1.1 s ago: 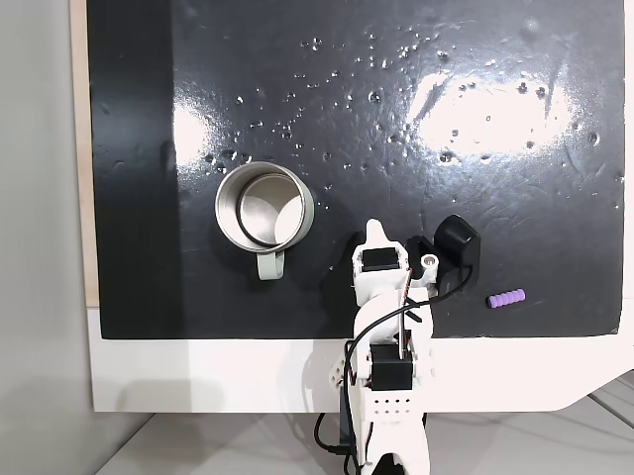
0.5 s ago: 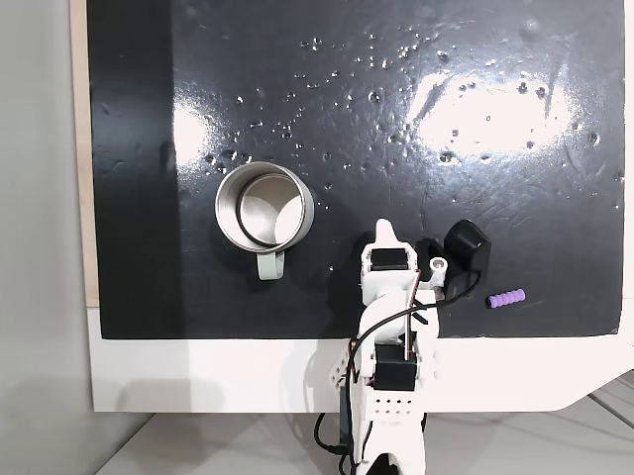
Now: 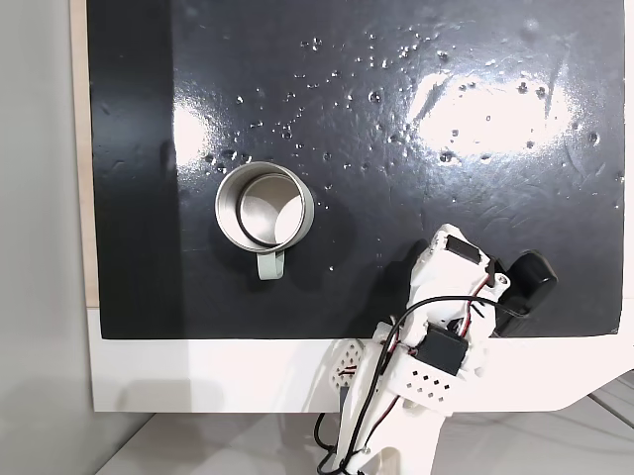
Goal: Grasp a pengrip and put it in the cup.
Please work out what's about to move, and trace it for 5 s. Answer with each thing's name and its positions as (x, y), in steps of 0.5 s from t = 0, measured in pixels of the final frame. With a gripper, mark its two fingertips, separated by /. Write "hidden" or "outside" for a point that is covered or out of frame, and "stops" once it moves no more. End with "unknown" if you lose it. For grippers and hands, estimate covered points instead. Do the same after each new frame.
purple pen grip: hidden hidden hidden (506, 298) (506, 298) (506, 298) (506, 298) (506, 298) (506, 298) (510, 306) (511, 311)
gripper: (450, 233)/(450, 233) (500, 246)/(500, 246) (519, 252)/(519, 252) (527, 263)/(527, 263) (545, 256)/(545, 256) (508, 273)/(507, 267) (498, 296)/(491, 272) (516, 308)/(509, 273) (515, 308)/(507, 269) (503, 318)/(499, 298) (509, 320)/(508, 319)

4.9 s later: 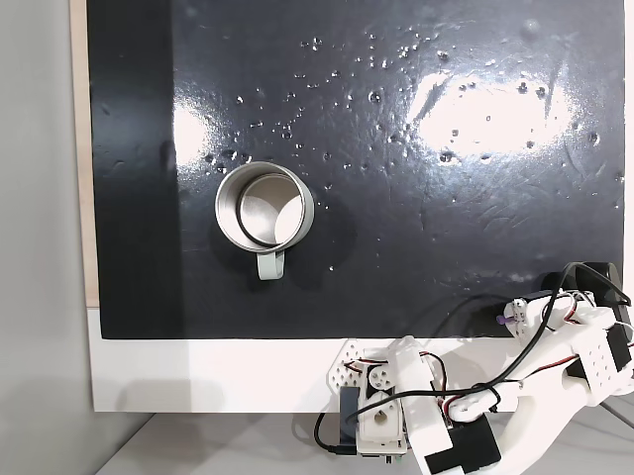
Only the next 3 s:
purple pen grip: (514, 317) (497, 286) (455, 258) (372, 233) (290, 208) (263, 201) (256, 200)
gripper: (509, 320)/(508, 317) (500, 304)/(500, 303) (452, 248)/(452, 246) (355, 205)/(354, 203) (268, 205)/(267, 203) (255, 211)/(242, 201) (255, 211)/(219, 183)

